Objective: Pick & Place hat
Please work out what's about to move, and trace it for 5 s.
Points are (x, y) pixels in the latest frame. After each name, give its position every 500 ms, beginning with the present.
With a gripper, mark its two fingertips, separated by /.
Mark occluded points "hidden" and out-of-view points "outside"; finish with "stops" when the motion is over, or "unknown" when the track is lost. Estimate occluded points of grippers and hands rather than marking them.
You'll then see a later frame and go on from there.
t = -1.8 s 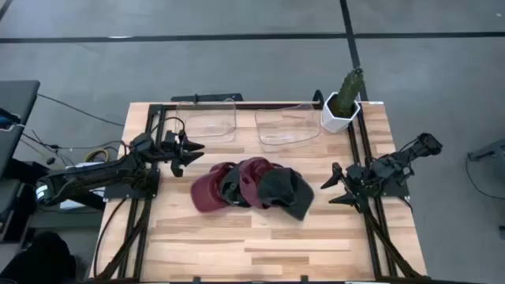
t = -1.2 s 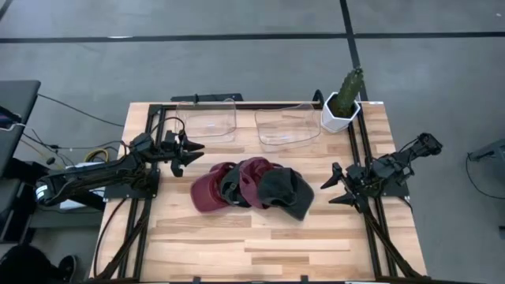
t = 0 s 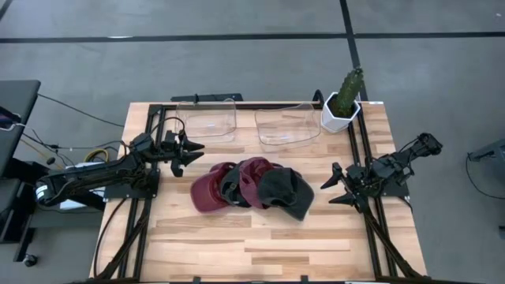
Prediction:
robot's left gripper: (205, 147)/(204, 153) (205, 147)/(204, 153) (203, 143)/(203, 149) (205, 178)/(201, 185) (220, 172)/(217, 179) (221, 182)/(219, 189) (224, 176)/(222, 183) stops
robot's right gripper: (328, 202)/(321, 189) (328, 202)/(321, 189) (345, 217)/(332, 206) (345, 216)/(332, 203) (367, 204)/(353, 189) (355, 200)/(342, 184) (322, 165)/(322, 153) (326, 172)/(323, 158) (323, 179)/(319, 164) (302, 186)/(303, 172) (305, 186)/(308, 174)

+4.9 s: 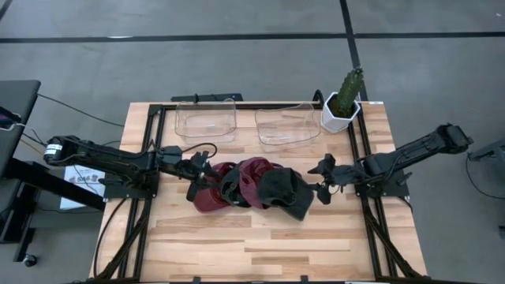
black baseball cap: (285, 192) (285, 189) (286, 189) (285, 191) (284, 194) (281, 196) (271, 196) (264, 195) stops
robot's left gripper: (224, 178)/(222, 186) (224, 177)/(222, 184) (224, 177)/(222, 184) (224, 177)/(222, 184) (224, 177)/(222, 184) (224, 177)/(222, 184) (224, 177)/(222, 184) (225, 175)/(223, 183) (223, 179)/(220, 187) (223, 179)/(220, 187) (238, 176)/(237, 183)
robot's right gripper: (305, 186)/(308, 174) (305, 183)/(309, 172) (301, 189)/(303, 177) (302, 190)/(303, 182) (302, 186)/(302, 186) (299, 187)/(299, 187) (293, 179)/(293, 178) (288, 180)/(288, 180) stops

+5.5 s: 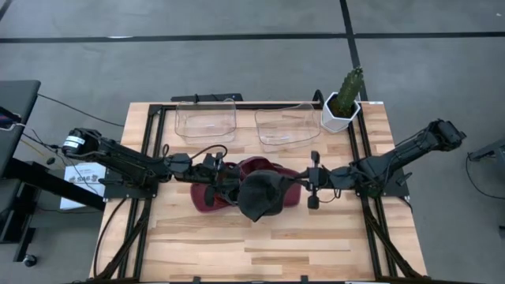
robot's left gripper: (242, 177)/(240, 185) (242, 179)/(240, 186) (242, 178)/(240, 186) (242, 177)/(240, 185) (242, 177)/(240, 185) (246, 176)/(245, 184) (248, 181)/(246, 189) (247, 184)/(245, 192) (248, 178)/(246, 188) (248, 172)/(248, 179) (248, 174)/(248, 177)

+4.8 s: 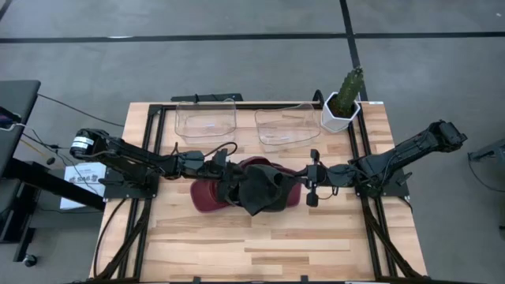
black baseball cap: (263, 188) (262, 188) (258, 185) (254, 183) (247, 170) (238, 149) (229, 129) (224, 118) stops
robot's left gripper: (248, 175)/(248, 177) (248, 174)/(248, 177) (248, 174)/(248, 177) (248, 173)/(248, 176) (234, 163)/(233, 166) (226, 141)/(226, 145) (221, 119)/(222, 122) (215, 107)/(216, 109) (211, 101)/(213, 102) (217, 105)/(219, 106) (223, 108)/(224, 110)

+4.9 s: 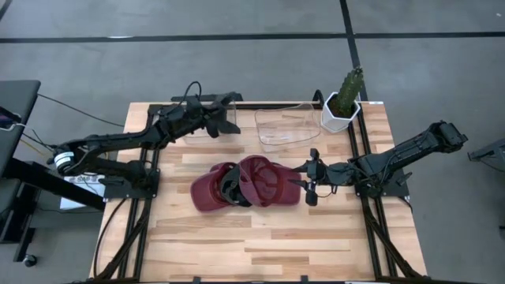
black baseball cap: (223, 114) (223, 113) (223, 112) (223, 110) (226, 111) (227, 109) (228, 109) (229, 110) (233, 107) stops
robot's left gripper: (223, 108)/(224, 110) (219, 104)/(220, 105) (216, 100)/(217, 101) (215, 100)/(216, 101) (219, 105)/(219, 106) (218, 101)/(218, 102) (217, 96)/(217, 98) (225, 98)/(224, 99) (225, 92)/(225, 93) stops

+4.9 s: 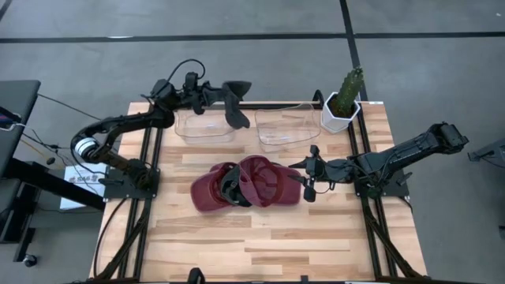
robot's left gripper: (227, 91)/(227, 92) (232, 94)/(231, 95) (230, 95)/(230, 96) (230, 99)/(230, 100) (231, 102)/(231, 103) (230, 97)/(230, 97) (229, 92)/(228, 93) (229, 93)/(229, 94) stops

